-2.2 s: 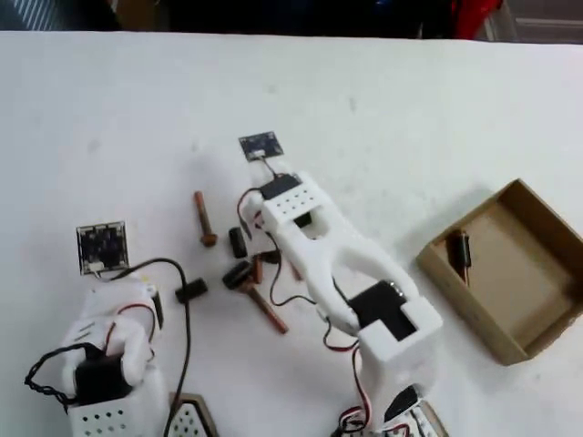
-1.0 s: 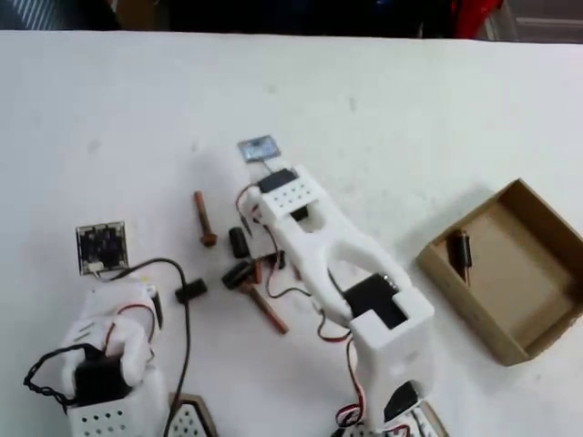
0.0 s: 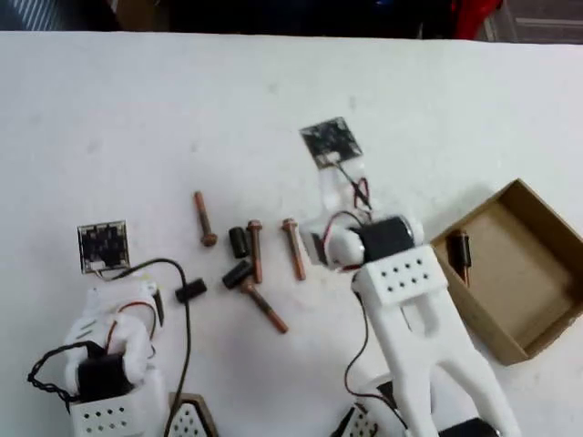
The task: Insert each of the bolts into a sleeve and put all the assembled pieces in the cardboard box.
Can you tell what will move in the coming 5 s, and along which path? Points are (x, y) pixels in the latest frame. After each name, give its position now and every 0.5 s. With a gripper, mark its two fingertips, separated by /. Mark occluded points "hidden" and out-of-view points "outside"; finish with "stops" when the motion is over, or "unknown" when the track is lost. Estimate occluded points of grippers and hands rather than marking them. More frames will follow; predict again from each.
left gripper: (136, 283)/(145, 280) (141, 274)/(151, 270) (146, 266)/(157, 261) (164, 227)/(178, 225) (170, 208)/(202, 202) (181, 212)/(210, 202) (189, 215)/(216, 205) (192, 216)/(216, 207) (194, 217)/(213, 210) (197, 217)/(211, 212) (192, 212)/(205, 210)
right gripper: (335, 239)/(351, 233) (345, 246)/(360, 241) (354, 254)/(370, 249) (353, 259)/(368, 254) stops

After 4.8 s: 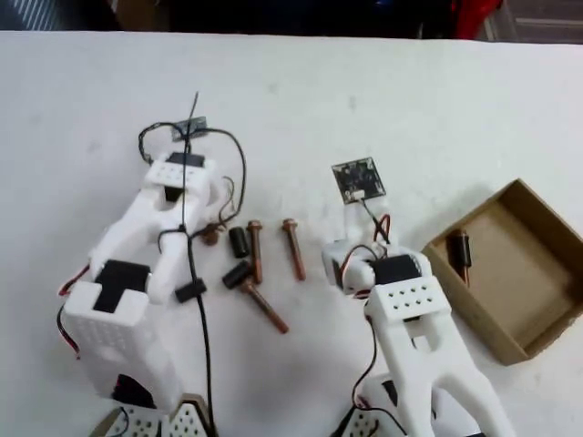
copper bolt: (205, 217) (190, 205) (183, 213) (176, 222) stops
left gripper: (198, 216)/(210, 213) (184, 207)/(197, 207) (170, 211)/(177, 217) (157, 216)/(158, 228) (161, 204)/(166, 215) (165, 191)/(174, 202) (169, 179)/(182, 189) (167, 194)/(184, 206) (166, 209)/(185, 222) (165, 224)/(187, 239) (168, 230)/(188, 234)

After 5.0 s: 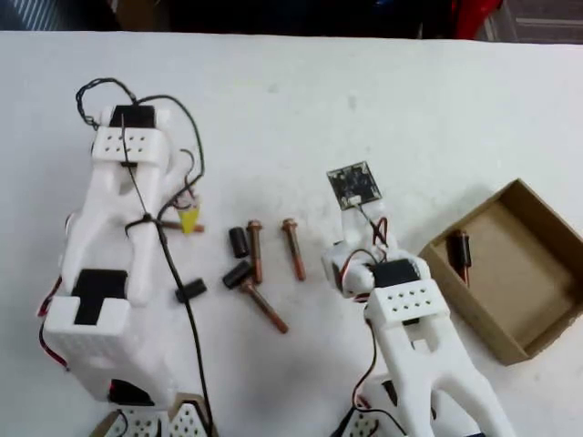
copper bolt: (177, 226) (177, 226) (177, 226) (176, 229) (169, 236) (179, 242) (189, 248) (179, 211) (169, 174) (165, 165) (162, 164)
black sleeve: hidden hidden hidden hidden hidden hidden hidden hidden (256, 229) (236, 226) (211, 222)
left gripper: (168, 230)/(188, 234) (160, 230)/(184, 217) (151, 234)/(171, 219) (155, 237)/(172, 225) (155, 234)/(165, 229) (170, 235)/(181, 234) (185, 237)/(198, 240) (174, 207)/(187, 208) (163, 176)/(177, 177) (161, 169)/(176, 168) (160, 168)/(176, 166)
right gripper: (351, 262)/(366, 258) (351, 262)/(366, 258) (351, 262)/(366, 258) (351, 262)/(366, 258) (351, 262)/(366, 258) (348, 262)/(363, 257) (344, 261)/(360, 256) (301, 249)/(316, 241) (258, 236)/(271, 227) (230, 232)/(242, 221) (206, 229)/(216, 217)

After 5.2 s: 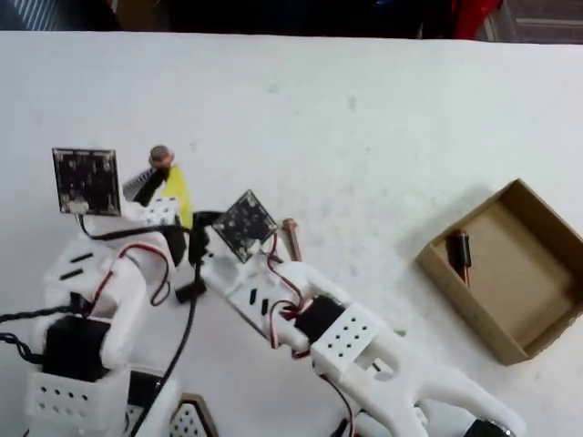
copper bolt: (161, 163) (157, 165) (157, 165) (174, 169) (184, 177) (184, 195) (187, 206) (194, 206) (196, 212) (195, 211) (193, 208)
left gripper: (159, 168)/(177, 165) (154, 168)/(172, 165) (154, 168)/(172, 165) (170, 172)/(189, 169) (181, 181)/(199, 177) (181, 199)/(199, 196) (183, 211)/(201, 208) (188, 208)/(213, 206) (189, 210)/(231, 211) (187, 207)/(240, 211) (184, 201)/(239, 205)

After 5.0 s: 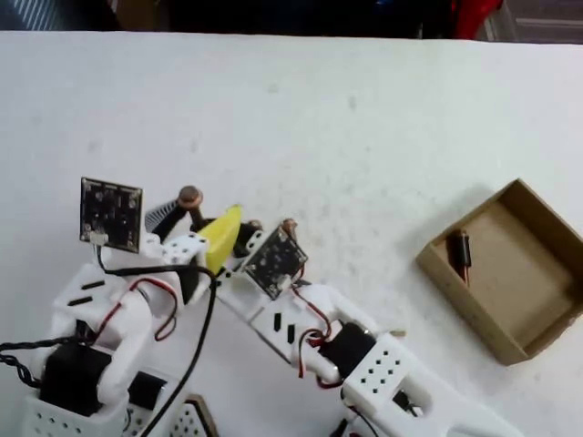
copper bolt: (193, 208) (194, 209) (194, 216) hidden hidden (230, 216) (313, 172) (436, 163) hidden hidden hidden
black sleeve: (200, 226) (200, 226) (199, 226) hidden hidden (230, 218) (313, 174) (436, 167) hidden hidden hidden
left gripper: (184, 201)/(239, 205) (185, 204)/(240, 208) (188, 203)/(234, 208) (174, 193)/(222, 197) (148, 192)/(183, 195) (117, 203)/(122, 205) (117, 229)/(123, 231) (148, 273)/(159, 269) (157, 291)/(167, 290) (161, 298)/(171, 297) (161, 299)/(171, 298)
right gripper: (199, 234)/(209, 222) (200, 233)/(209, 221) (199, 234)/(209, 222) (200, 234)/(210, 222) (208, 230)/(221, 219) (223, 224)/(240, 212) (304, 179)/(324, 172) (424, 168)/(448, 167) (509, 195)/(528, 199) (518, 222)/(534, 228) (497, 237)/(513, 242)

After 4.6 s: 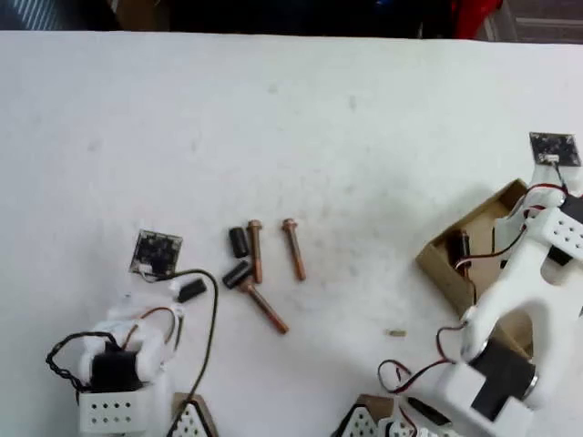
right gripper: (516, 228)/(532, 233) (492, 239)/(508, 244) (472, 247)/(490, 252) (473, 234)/(497, 240) (473, 198)/(498, 201) (417, 198)/(443, 195) (374, 218)/(391, 216) (352, 244)/(362, 242) (345, 250)/(354, 247) (341, 248)/(352, 246) (337, 247)/(349, 244)

